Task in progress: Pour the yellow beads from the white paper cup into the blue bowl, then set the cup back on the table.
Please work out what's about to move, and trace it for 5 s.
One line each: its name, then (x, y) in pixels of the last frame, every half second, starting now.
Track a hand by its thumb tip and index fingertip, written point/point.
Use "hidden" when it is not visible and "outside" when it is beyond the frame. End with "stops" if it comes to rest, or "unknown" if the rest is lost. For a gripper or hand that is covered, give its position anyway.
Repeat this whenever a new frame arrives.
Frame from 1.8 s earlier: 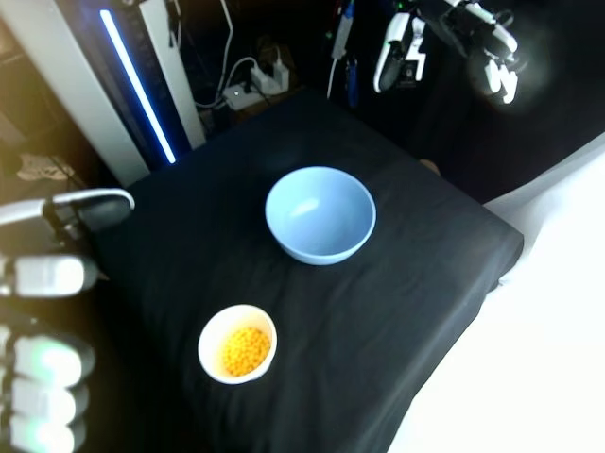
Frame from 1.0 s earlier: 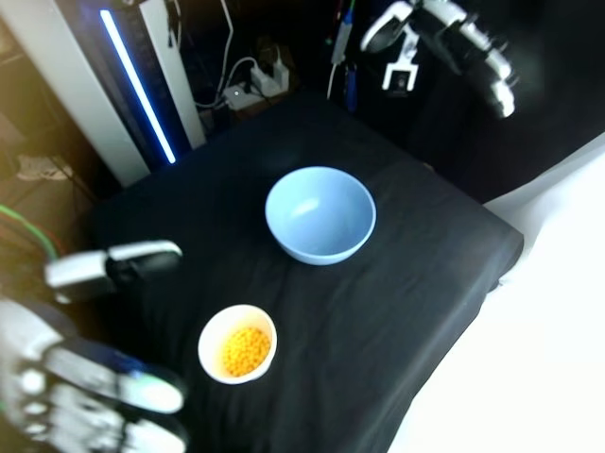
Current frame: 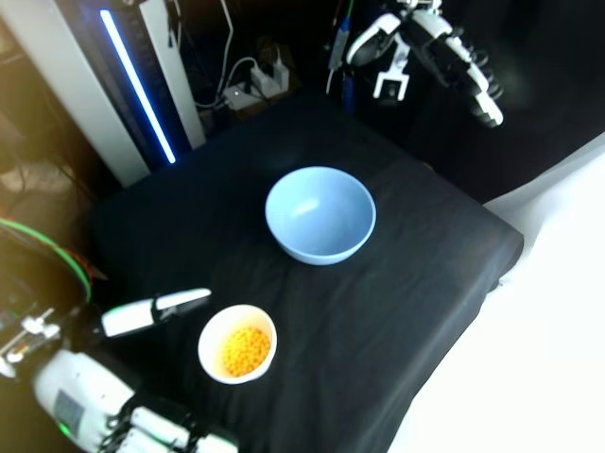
white paper cup: (237, 344) (237, 344) (237, 344) (237, 344) (237, 344) (239, 342) (216, 345) (239, 307) (269, 276) (285, 262) (299, 250)
yellow beads: (246, 351) (246, 351) (246, 351) (246, 351) (246, 351) (246, 348) (227, 353) (247, 322) hidden hidden hidden
left robot hand: (210, 294)/(237, 448) (225, 288)/(264, 434) (237, 283)/(285, 423) (242, 288)/(286, 421) (246, 295)/(285, 394) (238, 310)/(277, 378) (219, 316)/(260, 386) (235, 294)/(285, 355) (252, 268)/(305, 327) (266, 256)/(317, 308) (280, 248)/(328, 290)
right robot hand: (349, 62)/(497, 124) (351, 69)/(493, 130) (353, 74)/(487, 137) (350, 74)/(481, 140) (348, 77)/(467, 135) (342, 83)/(452, 142) (343, 88)/(450, 144) (345, 90)/(448, 145) (341, 95)/(443, 150) (340, 98)/(439, 153) (338, 101)/(435, 156)

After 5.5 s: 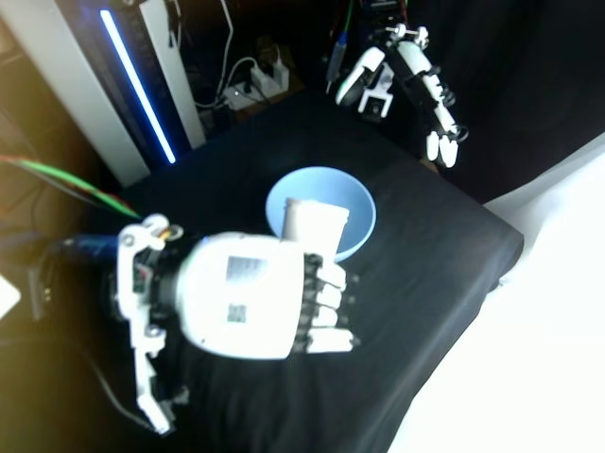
white paper cup: (313, 238) (320, 228) (326, 219) (326, 215) (318, 218) (313, 219) (309, 225) (306, 231) (290, 254) (266, 288) (242, 322)
left robot hand: (293, 239)/(338, 272) (297, 229)/(338, 248) (301, 221)/(339, 227) (303, 217)/(339, 220) (296, 218)/(331, 219) (290, 214)/(330, 213) (283, 220)/(332, 242) (277, 227)/(334, 271) (263, 244)/(317, 304) (244, 268)/(289, 339) (226, 292)/(260, 375)
right robot hand: (337, 103)/(432, 159) (336, 104)/(429, 160) (335, 105)/(426, 162) (334, 104)/(425, 163) (334, 106)/(425, 164) (331, 106)/(423, 166) (331, 106)/(425, 166) (331, 106)/(427, 166) (330, 106)/(427, 167) (330, 106)/(424, 167) (329, 106)/(422, 168)

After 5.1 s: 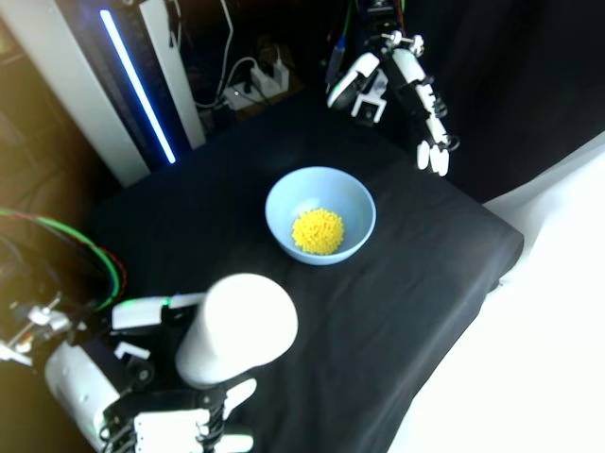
white paper cup: (237, 329) (234, 355) (231, 377) (235, 385) (245, 386) (254, 382) (258, 376) (211, 393) (210, 380) (211, 377) (212, 376)
left robot hand: (222, 297)/(254, 382) (225, 318)/(250, 399) (229, 337)/(246, 416) (233, 347)/(249, 428) (242, 348)/(258, 425) (249, 345)/(267, 418) (252, 341)/(272, 411) (234, 343)/(251, 415) (236, 314)/(256, 443) (208, 318)/(205, 449) (177, 301)/(158, 451)
right robot hand: (329, 106)/(422, 168) (327, 107)/(418, 170) (324, 109)/(414, 172) (321, 113)/(407, 177) (321, 114)/(412, 178) (320, 114)/(412, 179) (319, 113)/(405, 181) (320, 111)/(410, 178) (320, 111)/(406, 178) (320, 111)/(408, 178) (329, 103)/(424, 172)

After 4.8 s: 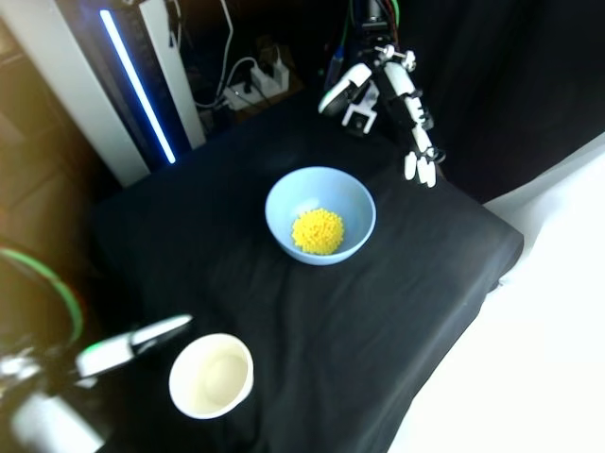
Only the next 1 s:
left robot hand: (191, 320)/(175, 451) (155, 272)/(132, 451) (119, 190)/(49, 342)
right robot hand: (320, 111)/(408, 178) (342, 91)/(448, 162) (360, 21)/(490, 80)

